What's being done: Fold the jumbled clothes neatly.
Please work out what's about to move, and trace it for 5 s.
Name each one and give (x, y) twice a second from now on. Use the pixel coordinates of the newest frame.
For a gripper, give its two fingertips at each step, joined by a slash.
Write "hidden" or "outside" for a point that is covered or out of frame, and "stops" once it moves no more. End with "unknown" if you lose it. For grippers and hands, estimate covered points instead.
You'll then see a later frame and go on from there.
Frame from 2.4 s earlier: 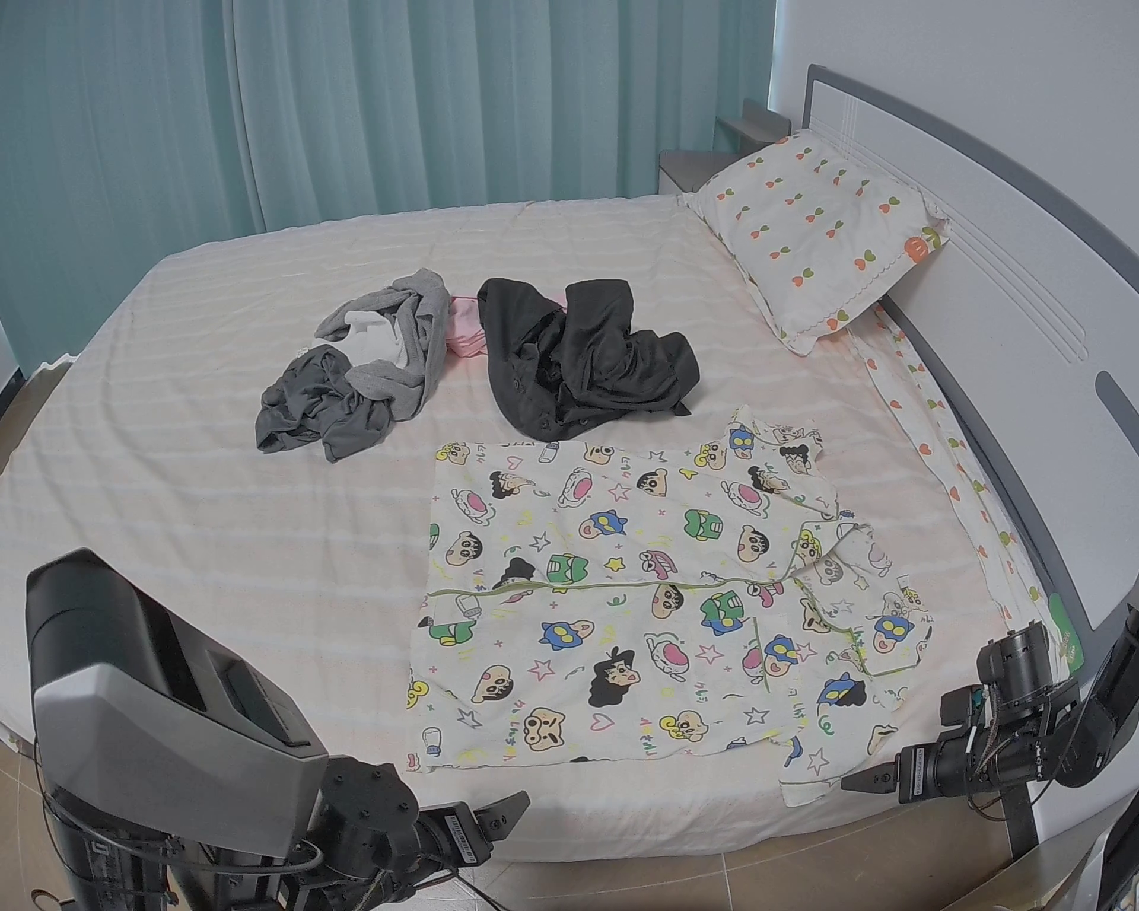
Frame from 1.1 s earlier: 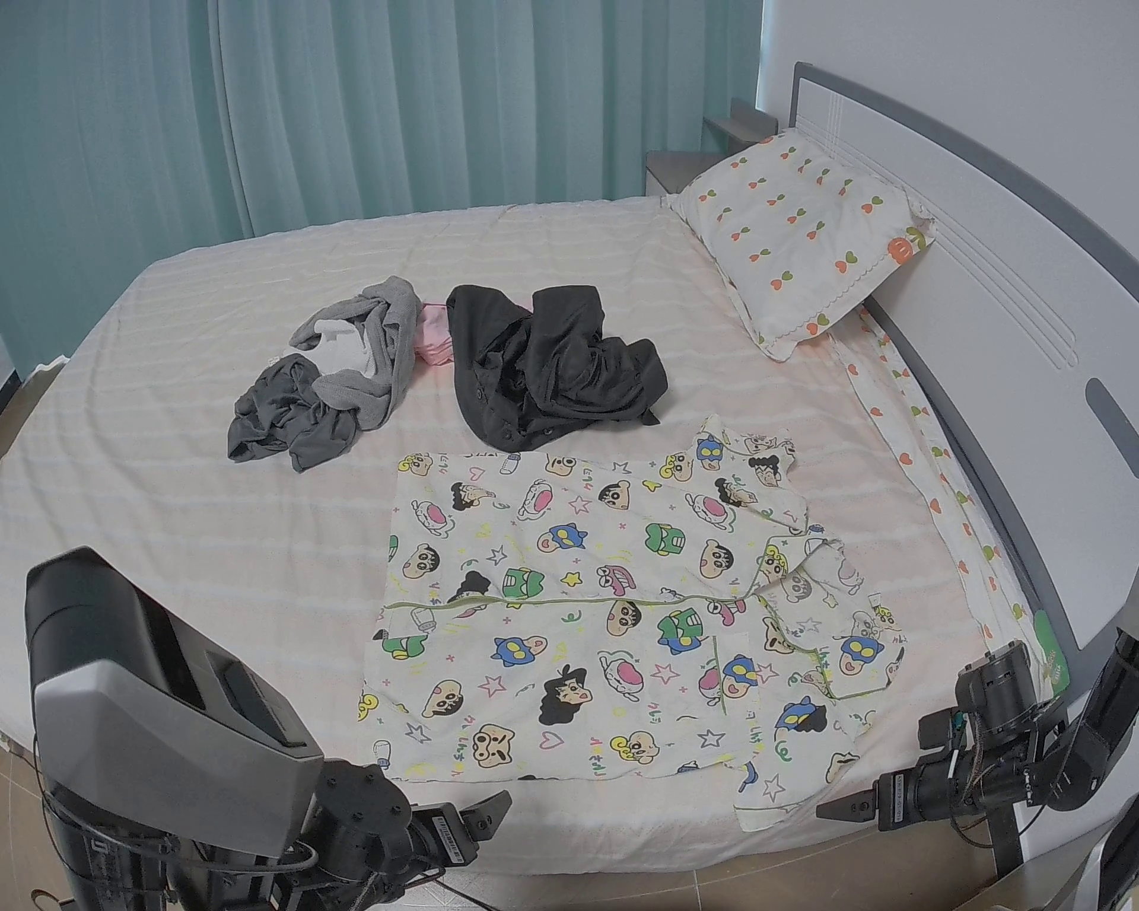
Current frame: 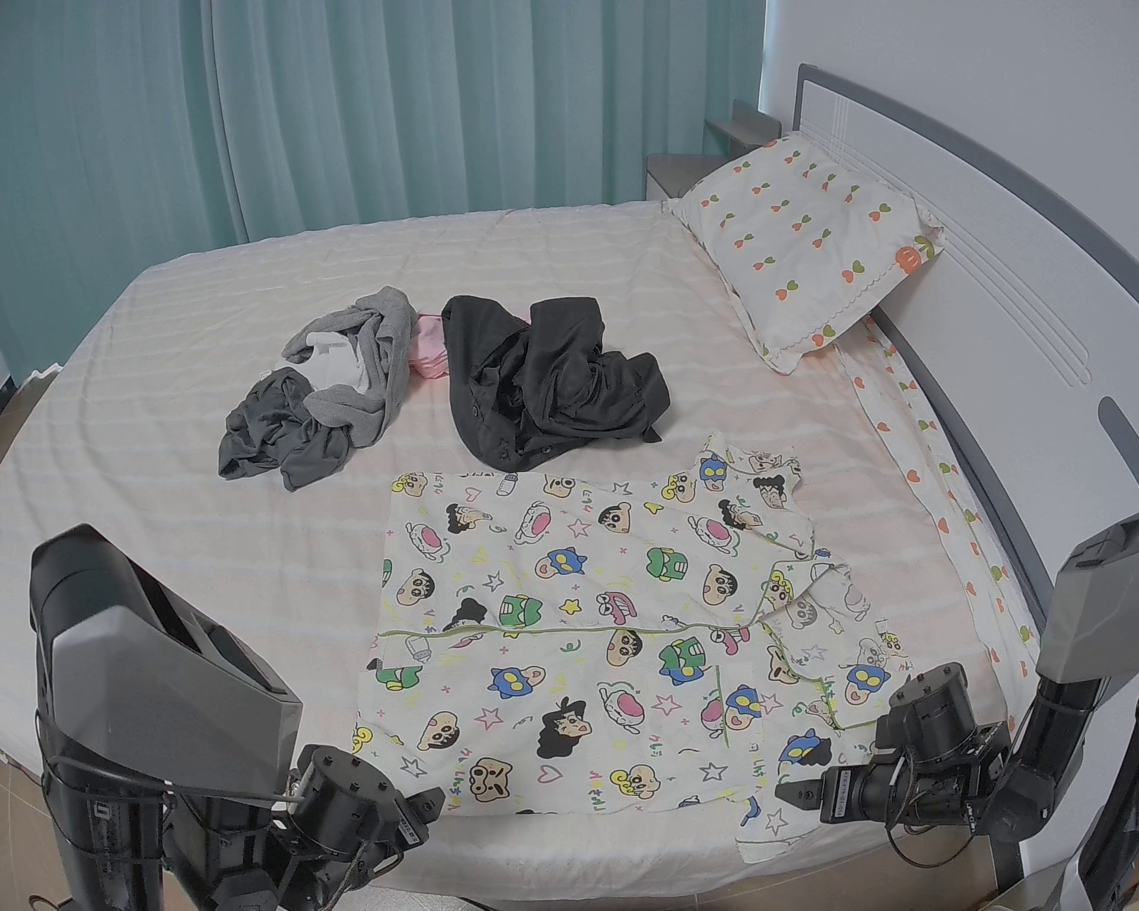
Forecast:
white cartoon-print pajama shirt: (618, 649) (618, 649) (618, 649) (614, 655) (607, 669) (600, 692) (601, 671) (602, 643) (602, 623) stops
robot's left gripper: (359, 823)/(435, 794) (360, 807)/(429, 770) (390, 789)/(393, 787) (375, 800)/(378, 798) (365, 818)/(369, 816) (348, 859)/(353, 859) (372, 803)/(376, 802) (374, 695)/(377, 693) (396, 648)/(410, 639) (332, 639)/(391, 581) (328, 727)/(359, 647)
robot's right gripper: (781, 788)/(856, 784) (779, 778)/(854, 776) (812, 770)/(820, 770) (823, 782)/(827, 782) (830, 823)/(834, 822) (841, 839)/(845, 838) (834, 769)/(838, 768) (822, 669)/(826, 670) (825, 621)/(828, 622) (824, 601)/(881, 624) (865, 578)/(906, 627)

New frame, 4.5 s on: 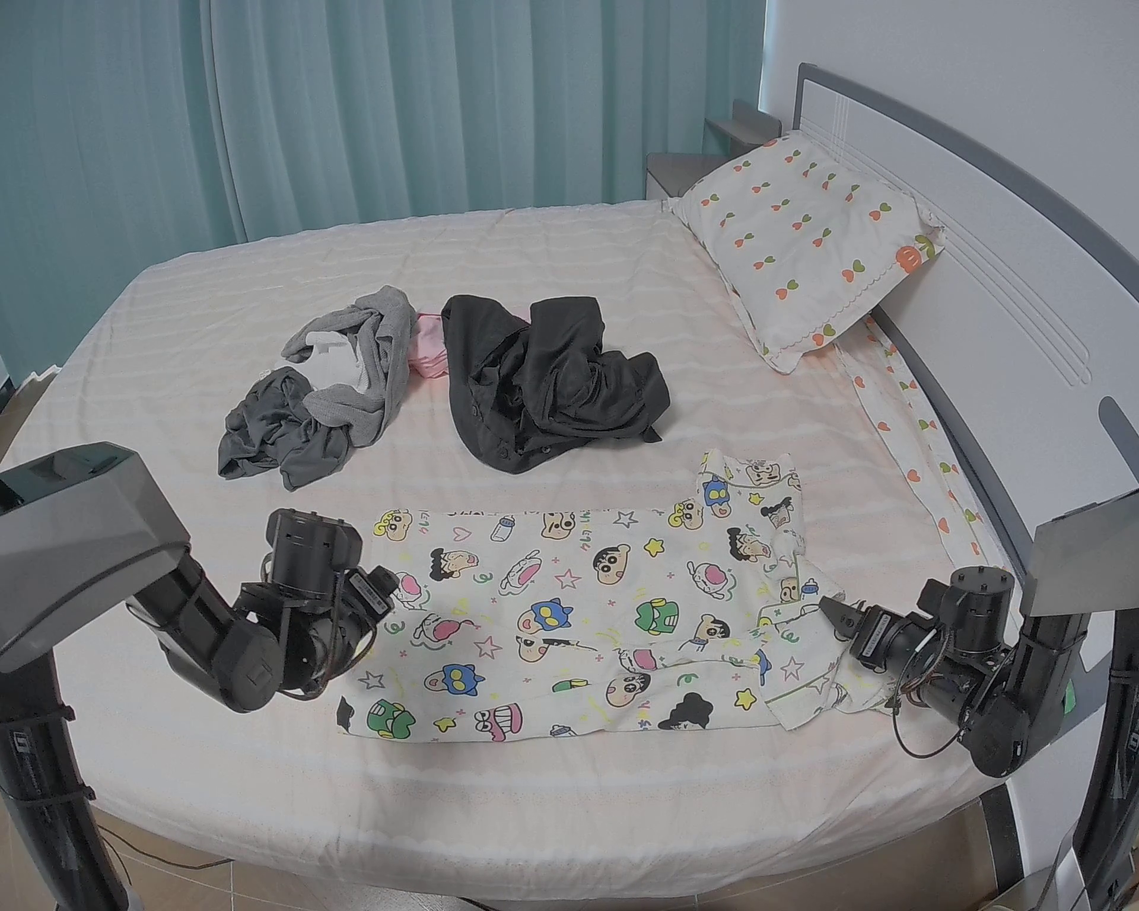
robot's left gripper: (332, 639)/(391, 581) (328, 727)/(359, 647) (292, 768)/(299, 689) (288, 778)/(295, 699) (289, 777)/(295, 698) (291, 758)/(298, 681) (298, 762)/(306, 686) stops
robot's right gripper: (824, 601)/(881, 624) (865, 578)/(906, 627) (827, 627)/(863, 683) (809, 629)/(847, 684) (793, 638)/(836, 689) (782, 604)/(837, 642) (801, 540)/(856, 581) (861, 530)/(908, 576) (833, 641)/(874, 695) (787, 660)/(830, 711) (772, 660)/(815, 708)

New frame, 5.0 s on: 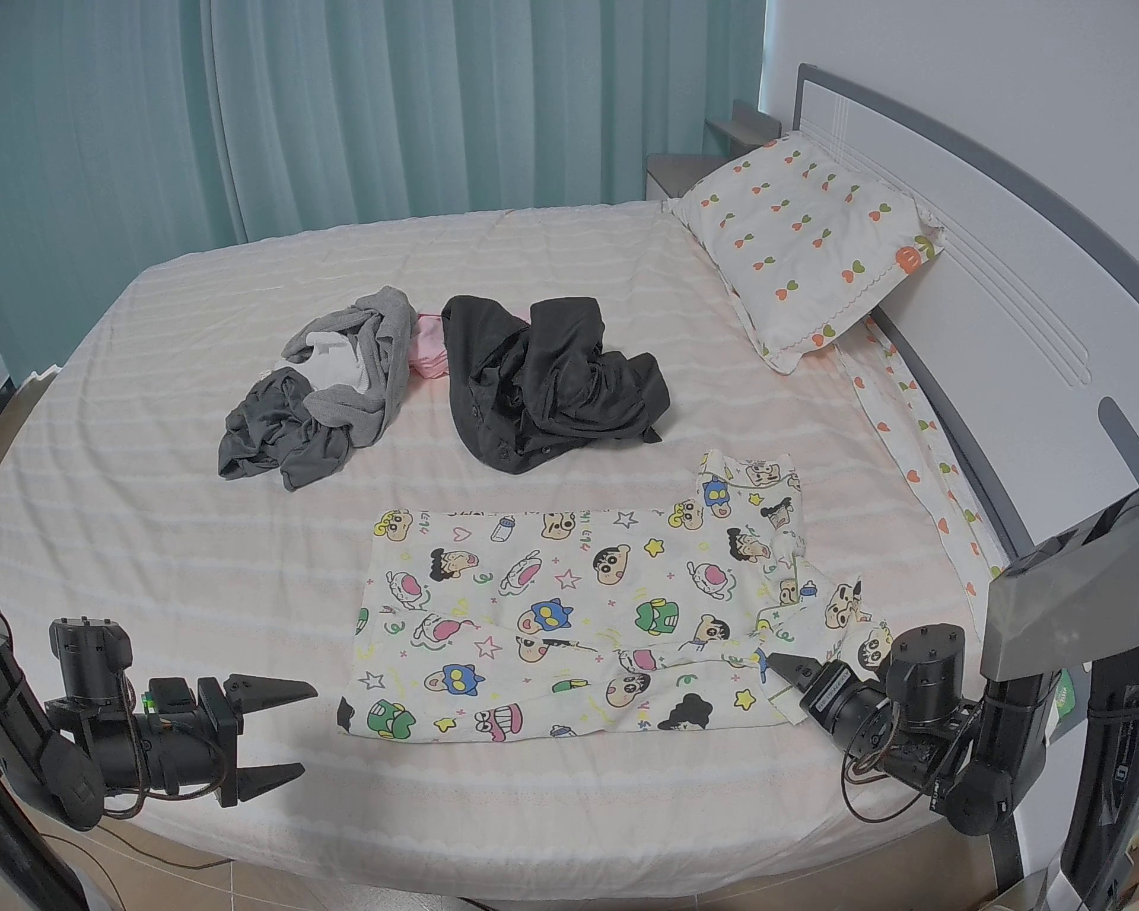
robot's right gripper: (772, 660)/(815, 708) (806, 685)/(808, 687) (817, 632)/(819, 633) (826, 590)/(829, 592) (847, 609)/(851, 609) (832, 692)/(835, 692) (771, 737)/(821, 738) (784, 678)/(840, 717) (830, 672)/(867, 730) (848, 652)/(892, 701) (852, 663)/(908, 659)

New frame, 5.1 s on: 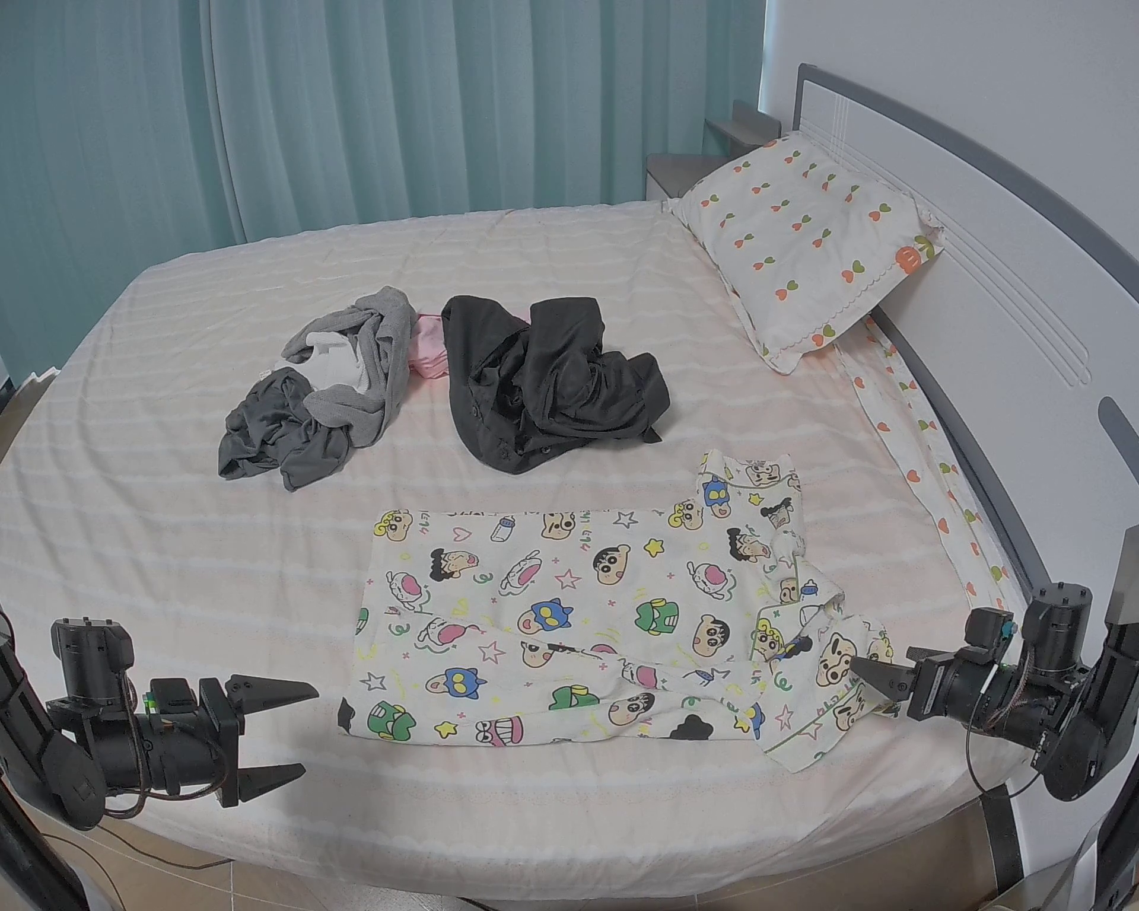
robot's right gripper: (854, 661)/(909, 654) (829, 655)/(878, 643) (816, 643)/(865, 632) (852, 654)/(854, 653) (874, 676)/(876, 676) (876, 668)/(878, 668) (882, 646)/(884, 647) (896, 636)/(898, 637) (869, 629)/(911, 653) (887, 588)/(933, 613) (750, 663)/(813, 677)

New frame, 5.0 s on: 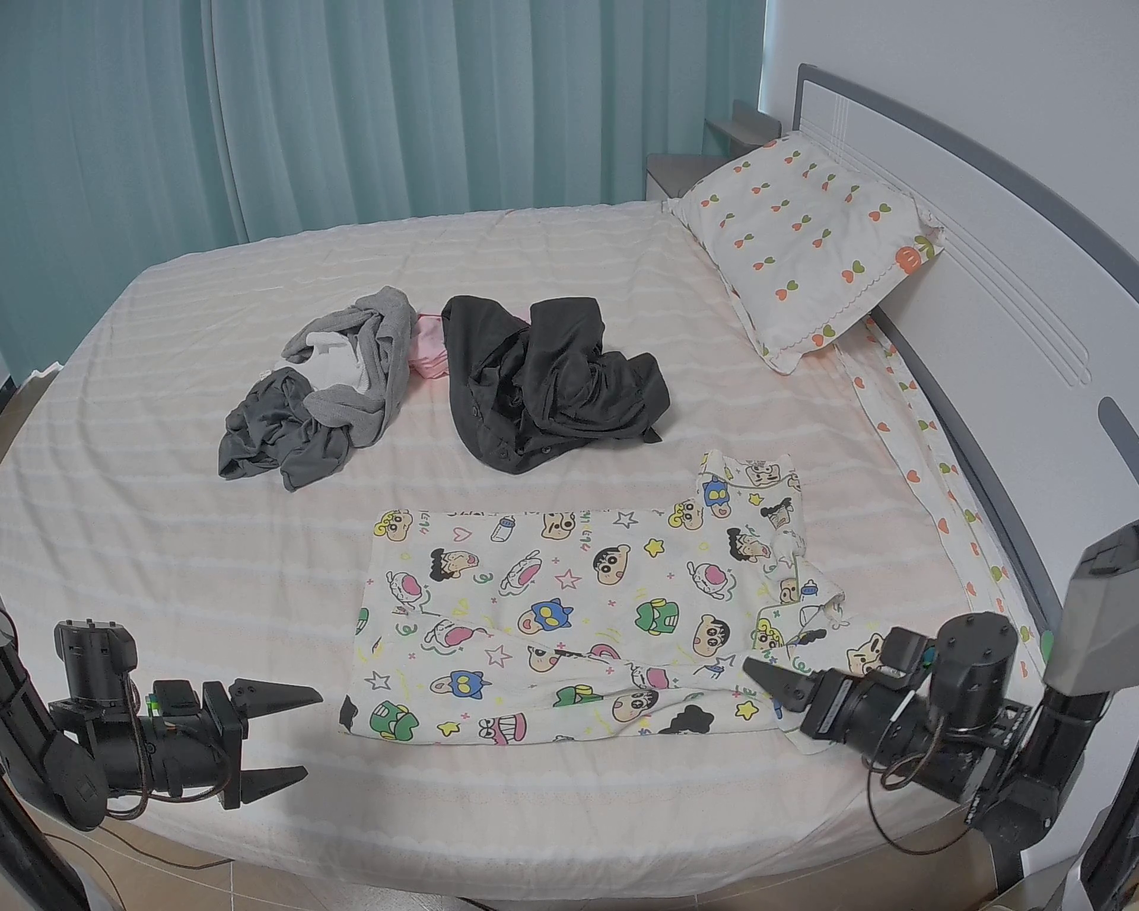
robot's right gripper: (750, 663)/(813, 677) (682, 712)/(756, 720) (673, 687)/(750, 695) (678, 629)/(756, 634) (677, 592)/(754, 603) (680, 630)/(755, 645) (759, 599)/(819, 632) (792, 609)/(840, 646) (815, 635)/(860, 672) (837, 637)/(873, 687) (824, 668)/(858, 725)

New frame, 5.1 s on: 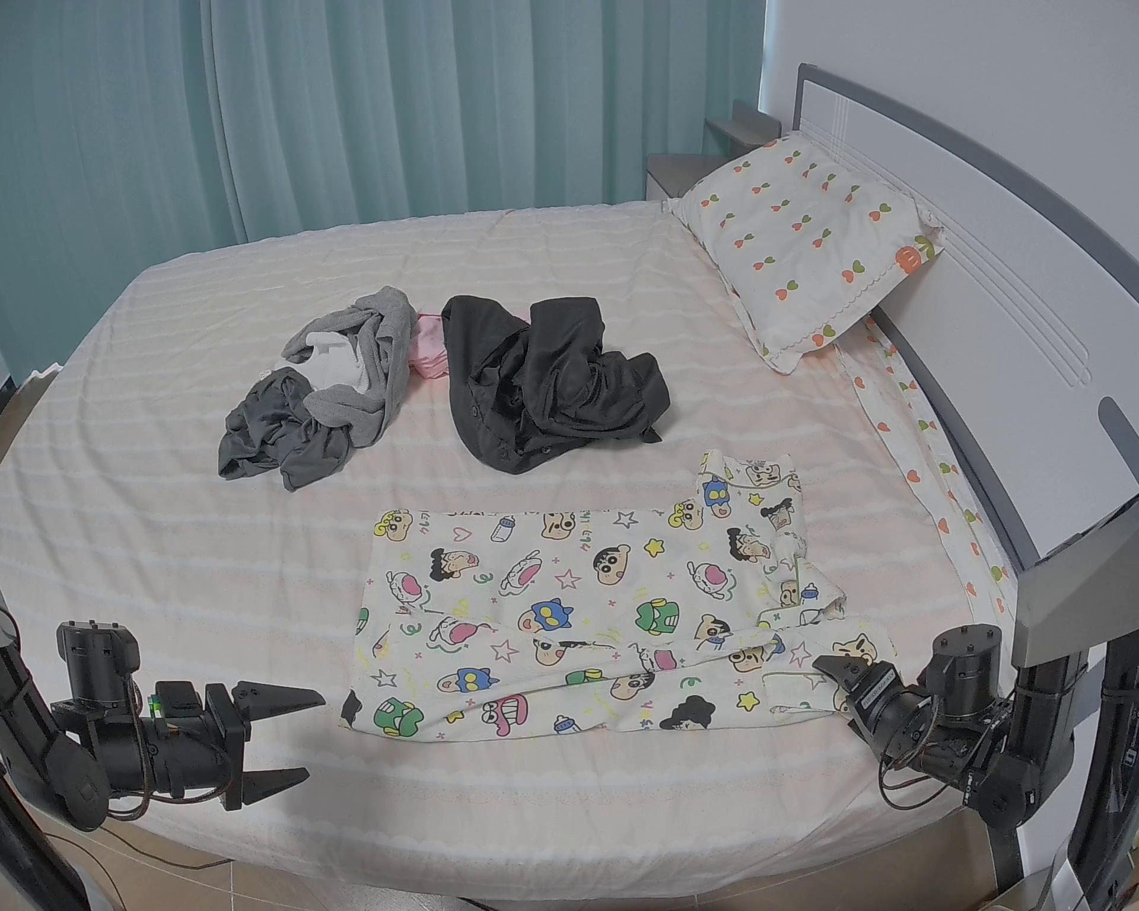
robot's left gripper: (306, 770)/(319, 699) (306, 770)/(319, 699) (306, 771)/(319, 700) (306, 771)/(319, 699) (306, 771)/(319, 700) (306, 771)/(319, 699) (306, 770)/(319, 699) (306, 770)/(319, 699) (307, 770)/(322, 701) (309, 778)/(329, 715) (279, 701)/(317, 648)
robot's right gripper: (819, 664)/(853, 722) (829, 686)/(842, 706) (835, 705)/(836, 708) (833, 727)/(835, 730) (821, 694)/(861, 741) (758, 685)/(817, 712) (708, 659)/(771, 677) (664, 646)/(731, 665) (696, 618)/(755, 648) (830, 635)/(866, 667) (859, 750)/(888, 754)

